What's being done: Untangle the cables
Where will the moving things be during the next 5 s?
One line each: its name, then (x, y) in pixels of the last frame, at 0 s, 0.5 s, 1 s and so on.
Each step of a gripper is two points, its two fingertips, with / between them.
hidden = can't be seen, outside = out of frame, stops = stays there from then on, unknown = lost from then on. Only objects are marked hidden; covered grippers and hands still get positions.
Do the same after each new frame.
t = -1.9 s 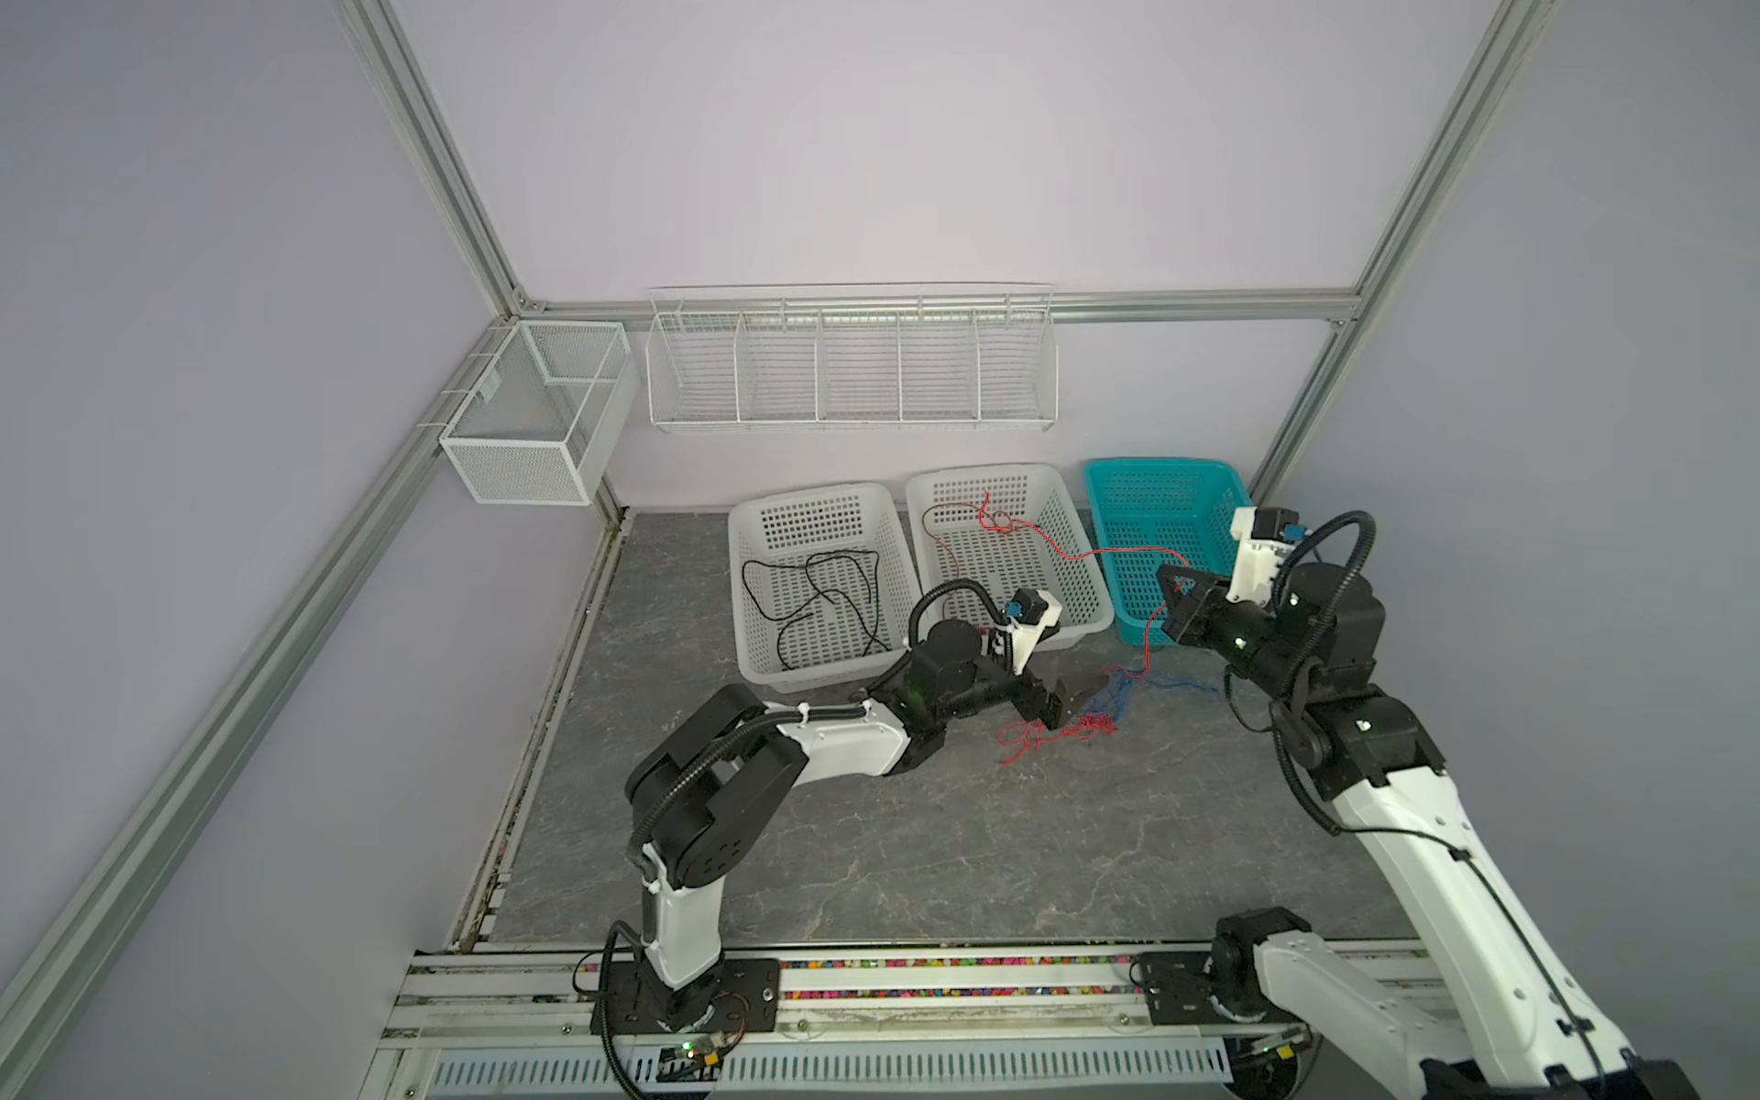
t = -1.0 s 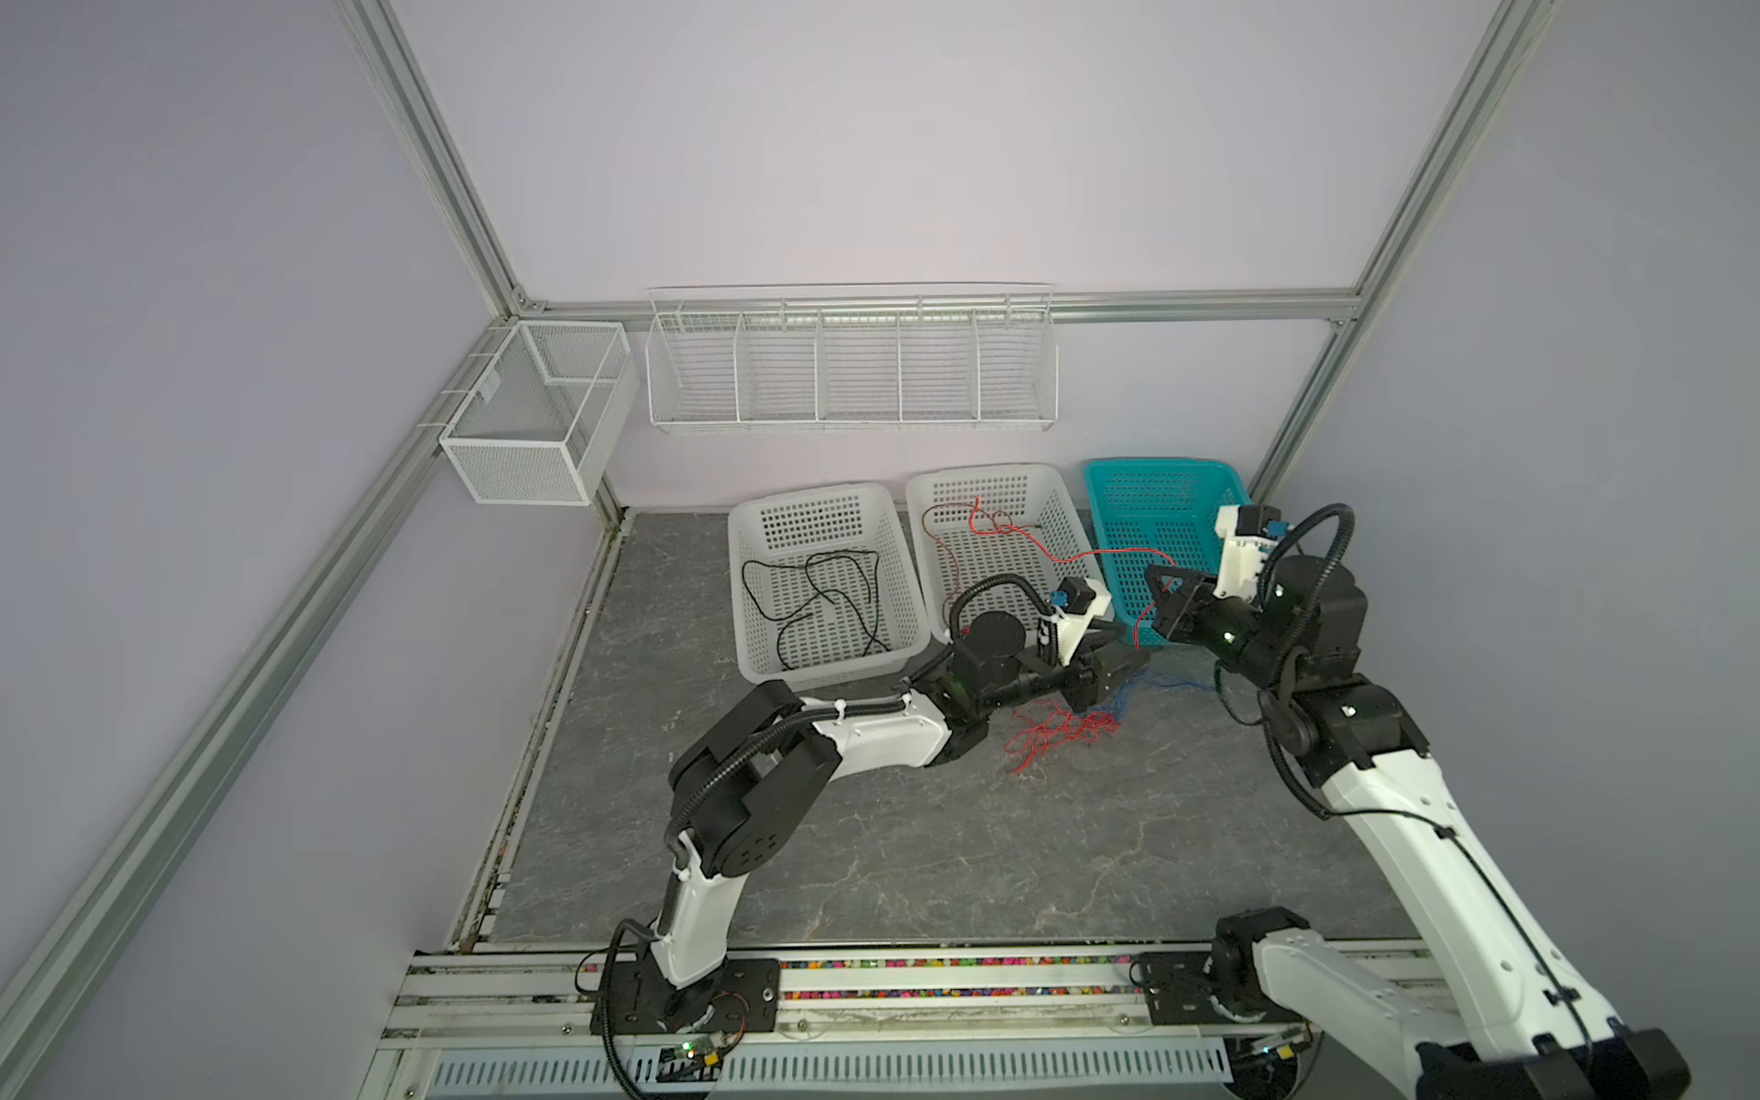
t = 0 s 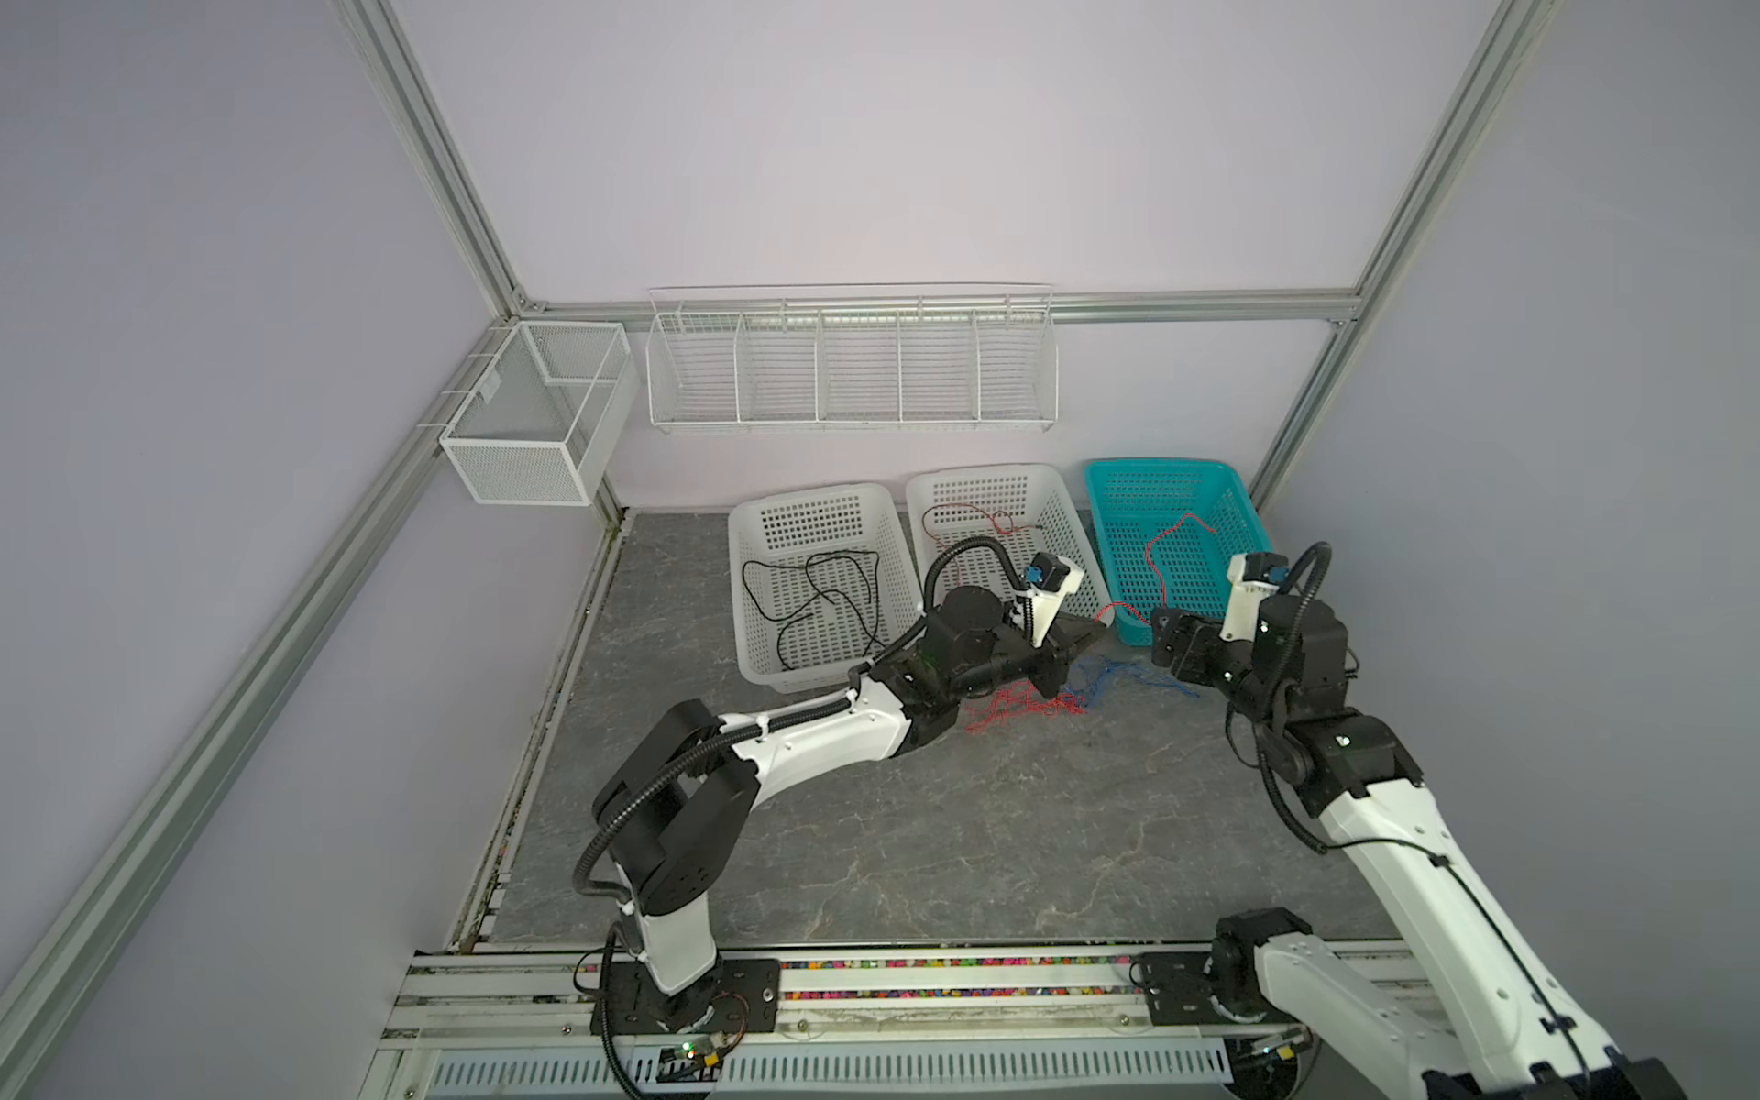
red cable: (1130, 594) (1089, 567) (1065, 562) (1058, 552) (1023, 536) (913, 481) (839, 462) (907, 459) (986, 457) (1023, 517) (1023, 569)
red cable: (1023, 704) (994, 692) (983, 689) (982, 689) (1001, 684) (1026, 734) (998, 707) (1004, 707) (1010, 709) stops
blue cable: (1136, 679) (1101, 669) (1072, 674) (1050, 681) (1042, 690) (1056, 704) (1059, 709) (1064, 712) stops
blue cable: (1103, 676) (1078, 666) (1059, 668) (1046, 675) (1040, 682) (1053, 696) (1059, 698) (1064, 701) stops
robot's left gripper: (1101, 627)/(1103, 628) (1066, 591)/(1068, 592) (1066, 596)/(1067, 597) (1067, 589)/(1069, 591) (1022, 576)/(1024, 577) (887, 511)/(890, 512) (858, 511)/(861, 512) (938, 511)/(940, 512) (1020, 480)/(1022, 481) (1032, 575)/(1034, 576) (1024, 619)/(1026, 620)
robot's right gripper: (1155, 612)/(1214, 625) (1111, 683)/(1166, 686) (1034, 676)/(1080, 666) (1014, 666)/(1034, 660) (1038, 674)/(1041, 674) (1063, 702)/(1066, 702) (1066, 705)/(1069, 705) (1072, 705)/(1075, 705) stops

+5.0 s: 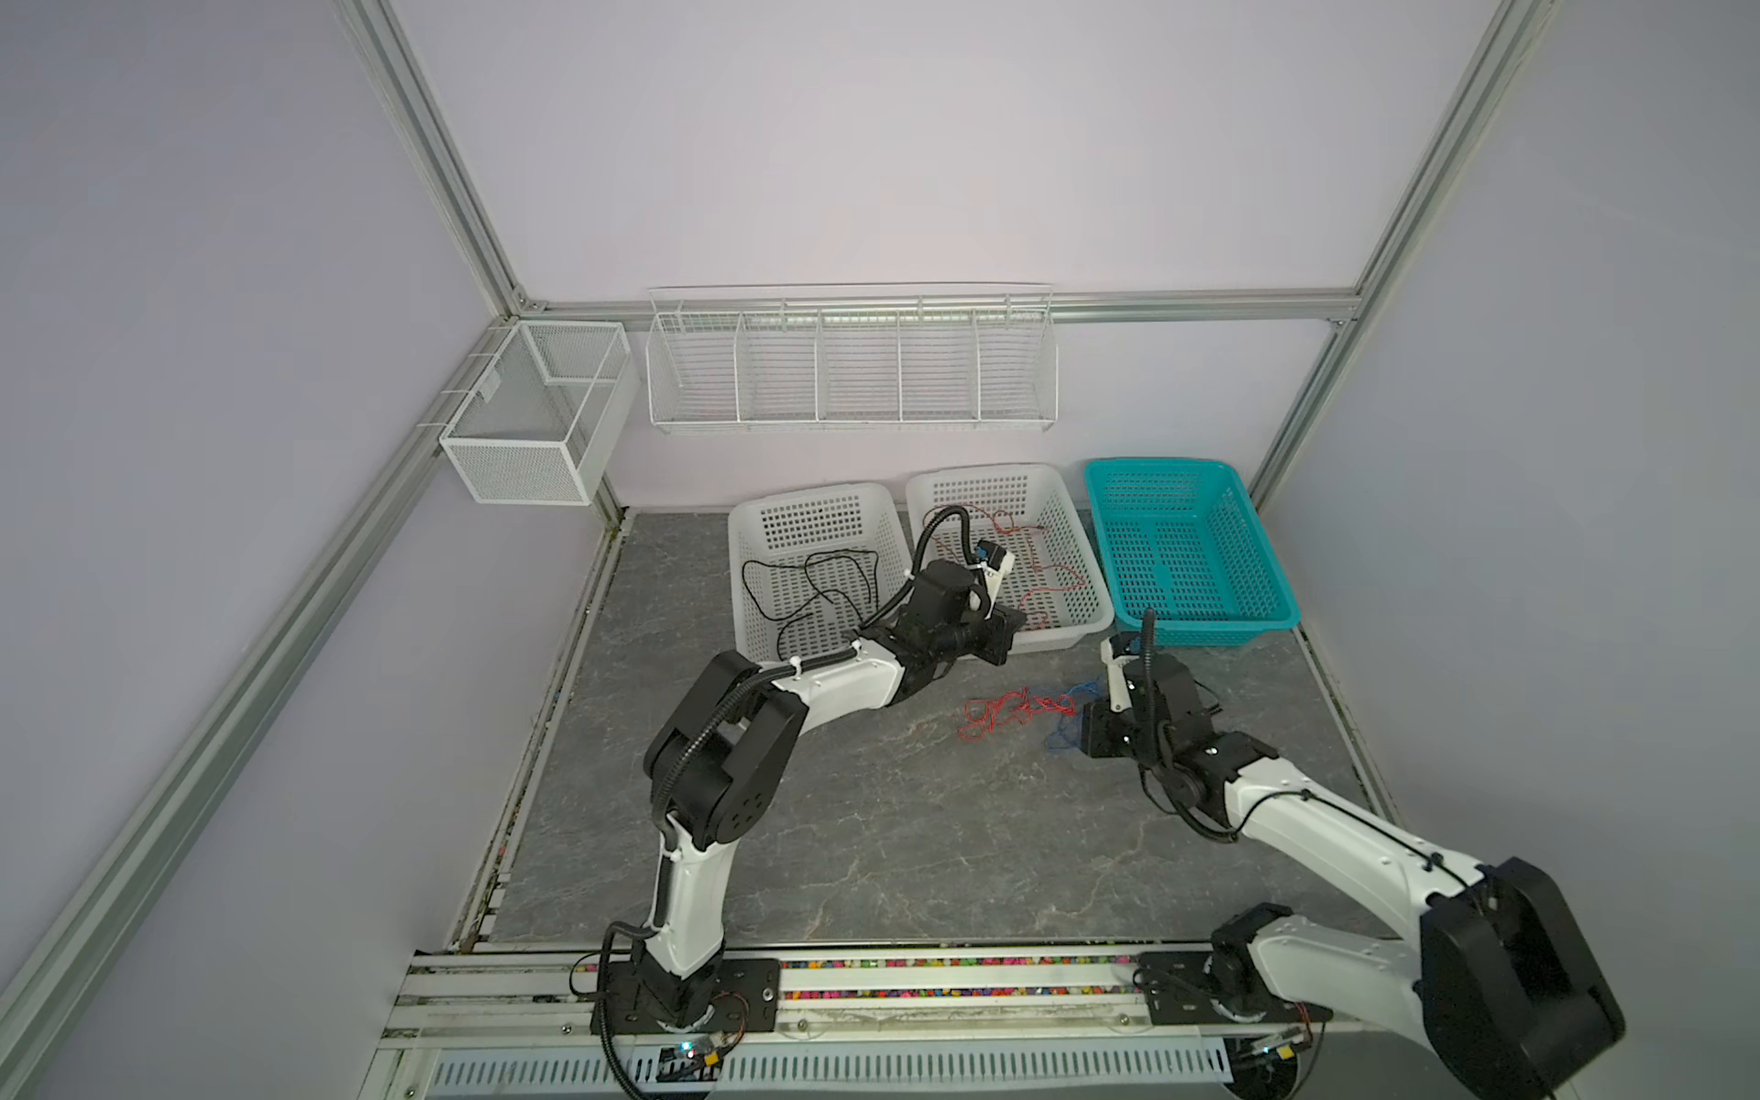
robot's left gripper: (1024, 619)/(1026, 620) (1016, 617)/(1018, 617) (993, 606)/(1017, 611) (978, 570)/(1040, 586) (950, 631)/(998, 658) (983, 676)/(1025, 714) (1003, 675)/(1029, 696) (1012, 684)/(1023, 693) (1003, 687)/(1004, 688) (939, 679)/(941, 680) (927, 683)/(929, 684)
robot's right gripper: (1085, 710)/(1088, 710) (1086, 708)/(1089, 708) (1087, 704)/(1090, 704) (1087, 704)/(1091, 704) (1086, 685)/(1089, 685) (1087, 687)/(1090, 686) (1083, 686)/(1087, 685) (1086, 684)/(1089, 683) (1118, 675)/(1121, 676) (1143, 689)/(1146, 689) (1130, 690)/(1133, 690)

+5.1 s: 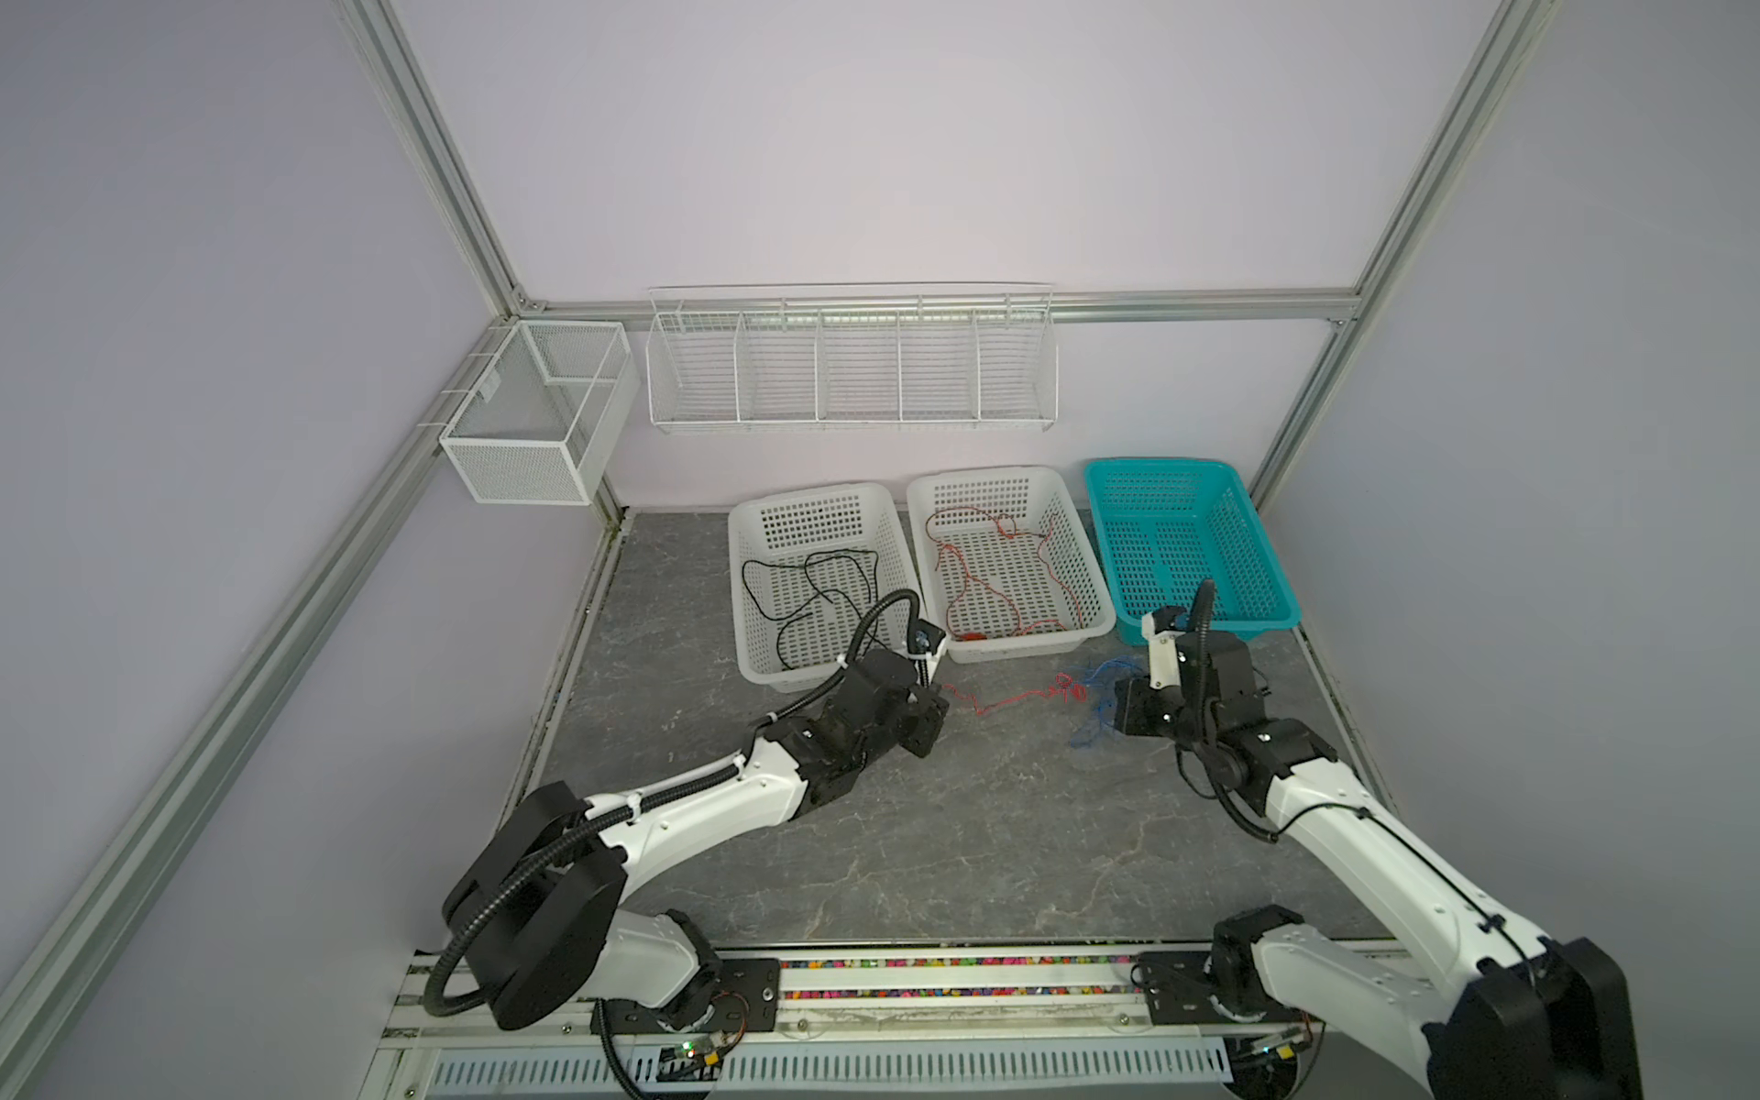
red cable: (1031, 693) (1042, 700) (1053, 707) (1057, 565) (1041, 543) (1020, 550) (1012, 550) (1004, 550) stops
robot's left gripper: (934, 688)/(937, 689) (955, 702)/(957, 703) (952, 663)/(954, 664) (977, 532)/(979, 533) (989, 530)/(991, 530) (964, 555)/(989, 551) (951, 571)/(1007, 566) (973, 570)/(1025, 579) (991, 595)/(1038, 631) (1034, 642)/(1062, 674) (1050, 662)/(1052, 664)
robot's right gripper: (1116, 687)/(1119, 687) (1096, 673)/(1099, 673) (1153, 692)/(1156, 693) (1147, 709)/(1150, 710) (1139, 708)/(1141, 708) (1138, 711)/(1141, 712) (1129, 707)/(1132, 707) (1096, 672)/(1100, 672) (1081, 670)/(1084, 670) (1073, 667)/(1075, 666) (1065, 664)/(1072, 663)

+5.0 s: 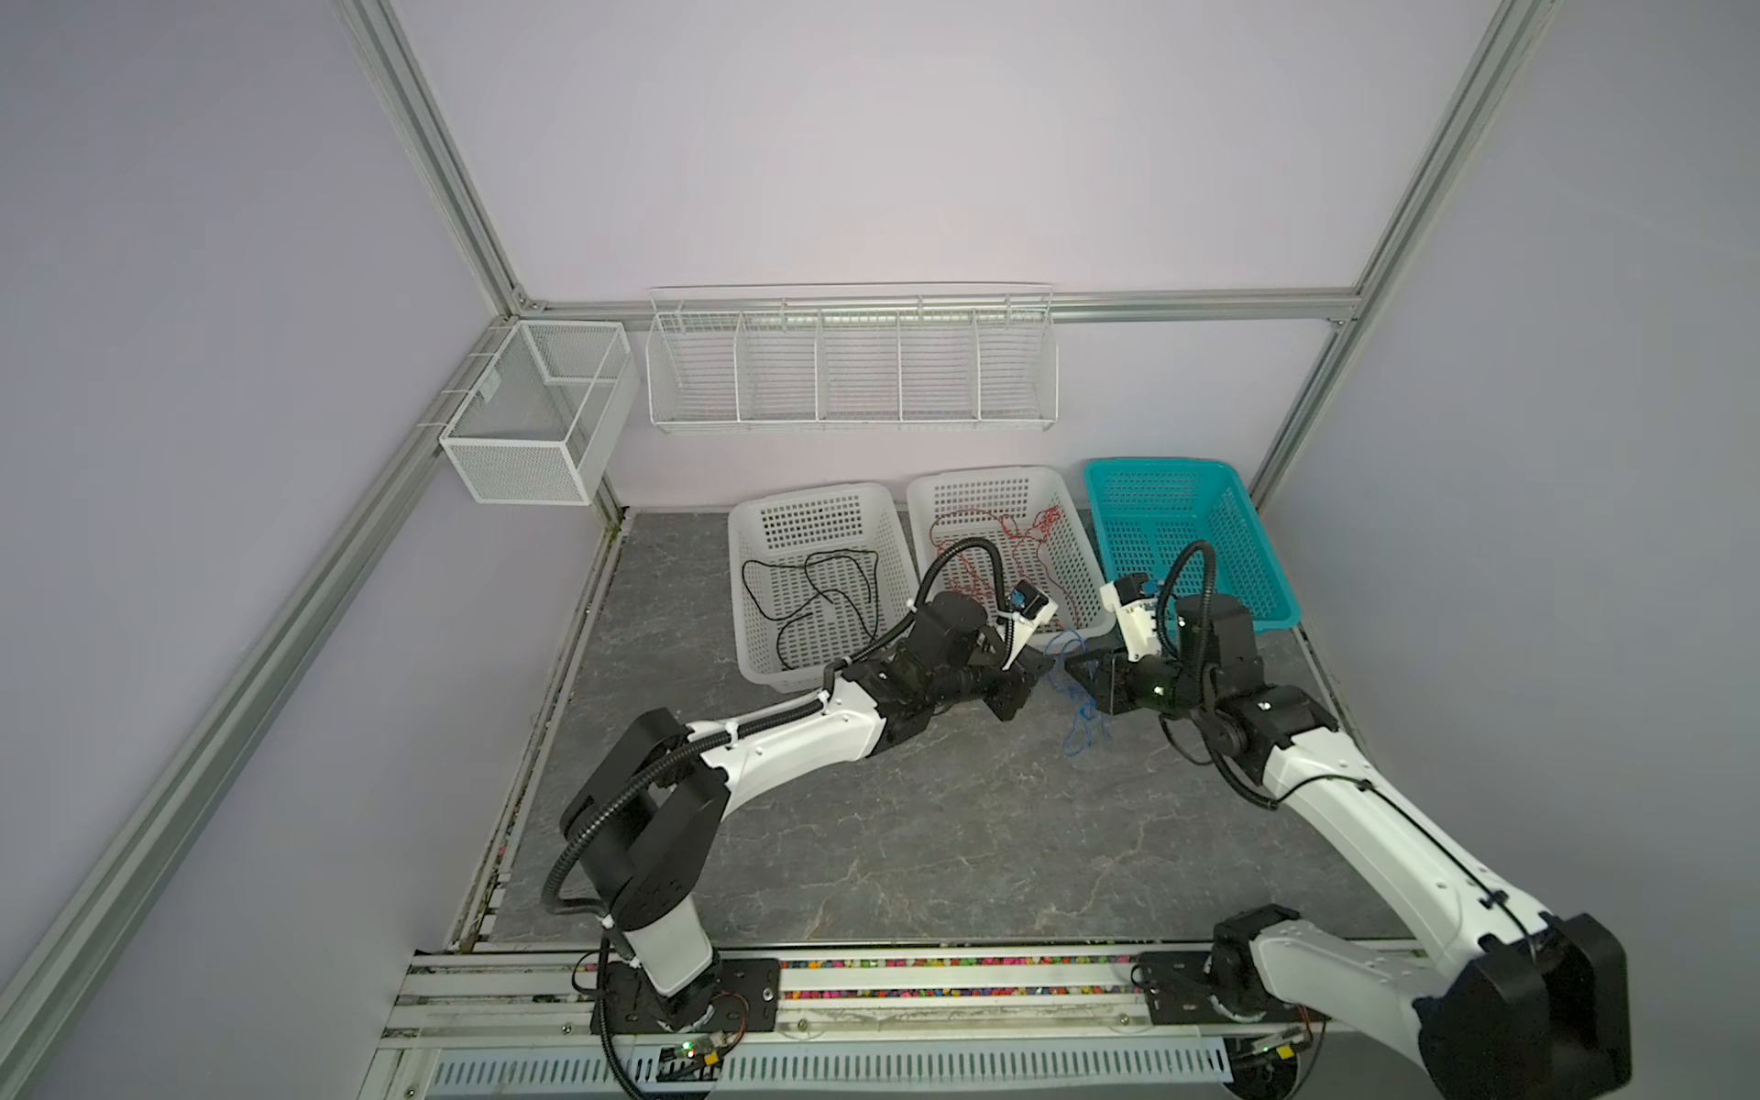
blue cable: (1086, 696) (1075, 696) (1059, 696) (1042, 696) (1020, 679) (1015, 638) (1020, 624) (1032, 607) stops
blue cable: (1073, 668) (1064, 655) (1053, 641) (1037, 624) (1015, 605) (1004, 580) (1002, 565) (1004, 555) stops
robot's left gripper: (1050, 662)/(1052, 664) (1037, 642)/(1039, 644) (1016, 628)/(1018, 629) (1001, 614)/(1003, 615) (981, 607)/(983, 609) (968, 580)/(971, 581) (965, 557)/(967, 558) stops
robot's right gripper: (1065, 664)/(1072, 663) (1059, 665)/(1088, 658) (1100, 669)/(1143, 665) (1080, 689)/(1120, 683) (1075, 693)/(1113, 679) (1059, 728)/(1097, 708) (1033, 710)/(1068, 693) (1017, 669)/(1052, 655) (1021, 648)/(1052, 639) (1036, 639)/(1052, 635) (1048, 631)/(1050, 630)

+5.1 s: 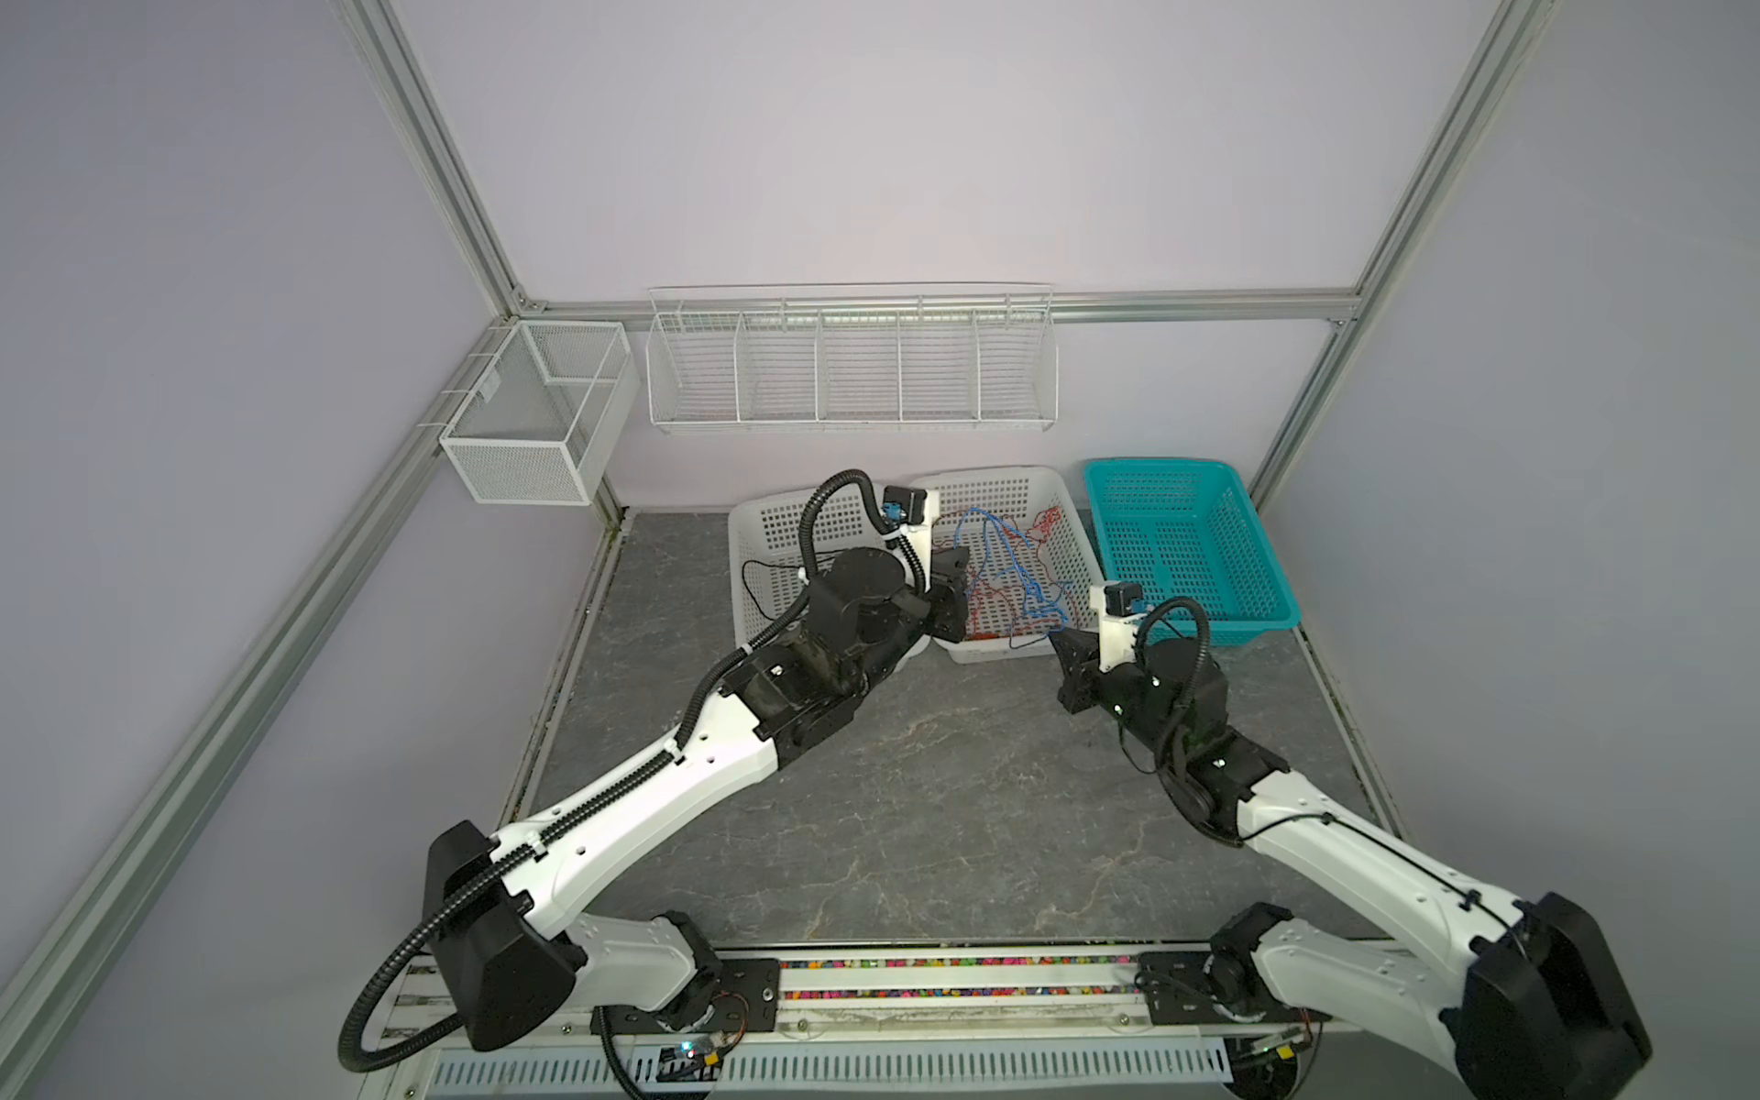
blue cable: (1042, 599) (1065, 617) (1090, 646) (1096, 650) (1119, 599) (1141, 548) (1152, 523) (1146, 538) (1144, 558) stops
blue cable: (998, 550) (978, 558) (951, 566) (933, 556) (935, 561) (937, 566) (949, 574) (978, 586) (992, 597) stops
robot's left gripper: (962, 552)/(965, 553) (911, 555)/(914, 556) (867, 572)/(869, 573) (870, 559)/(873, 559) (807, 561)/(809, 561) (829, 566)/(831, 566) (904, 587)/(906, 588) (930, 592)/(933, 592) (941, 598)/(943, 598) stops
robot's right gripper: (1050, 631)/(1053, 630) (1094, 646)/(1097, 645) (1123, 668)/(1126, 668) (1113, 695)/(1116, 696) (1109, 687)/(1112, 686) (1174, 587)/(1178, 587) (1197, 556)/(1200, 556) (1162, 568)/(1178, 572) (1110, 556)/(1145, 559) (1040, 588)/(1073, 578) (991, 634)/(1009, 624)

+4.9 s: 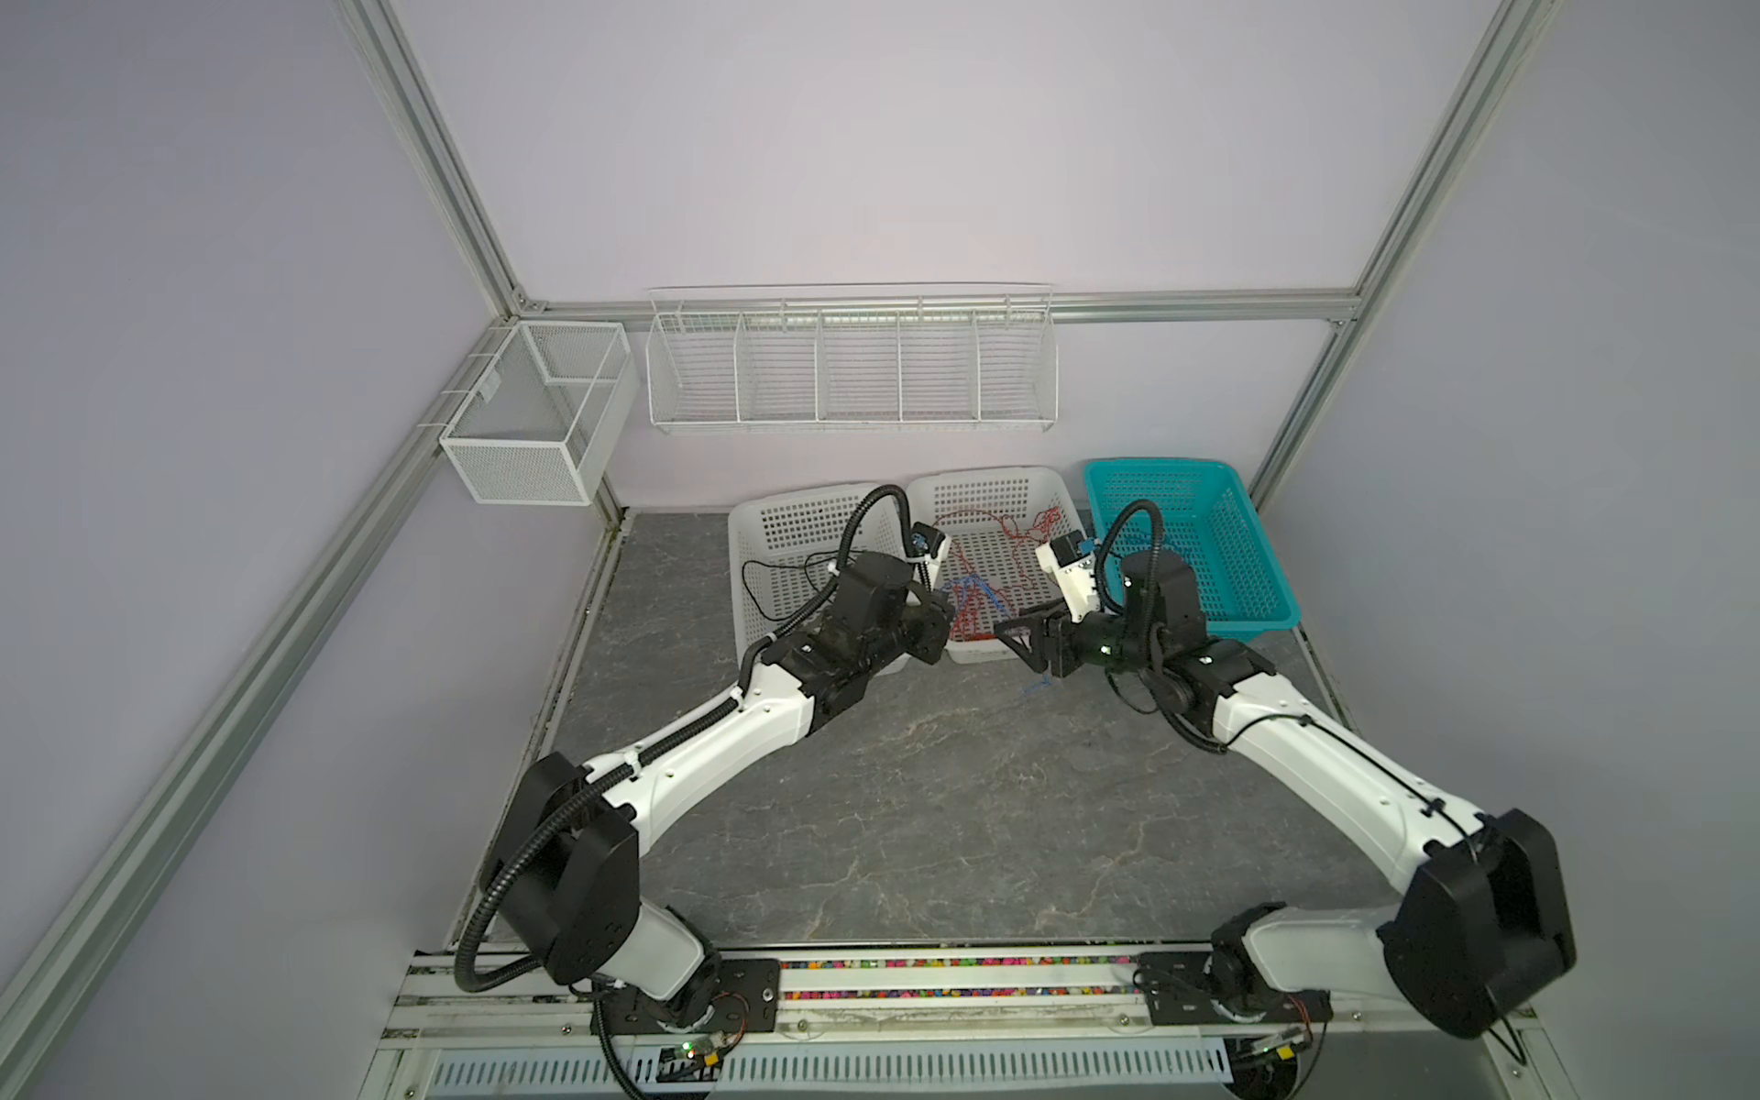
blue cable: (1001, 605) (997, 596) (1049, 587) (1140, 563) (1161, 544) (1158, 562) stops
robot's left gripper: (943, 596)/(945, 597) (938, 601)/(947, 605) (877, 589)/(947, 614) (839, 607)/(912, 627) (778, 646)/(854, 652) (732, 666)/(809, 658) (667, 669)/(740, 644) (634, 683)/(703, 659) (648, 670)/(716, 649) stops
robot's right gripper: (995, 629)/(1019, 616) (1000, 629)/(1002, 628) (1050, 608)/(1053, 607) (1158, 544)/(1161, 544) (1180, 549)/(1186, 551) (1152, 564)/(1201, 578) (1146, 569)/(1205, 581) (1150, 638)/(1213, 649) (1155, 666)/(1218, 671) (1142, 657)/(1205, 656) (1158, 642)/(1220, 646)

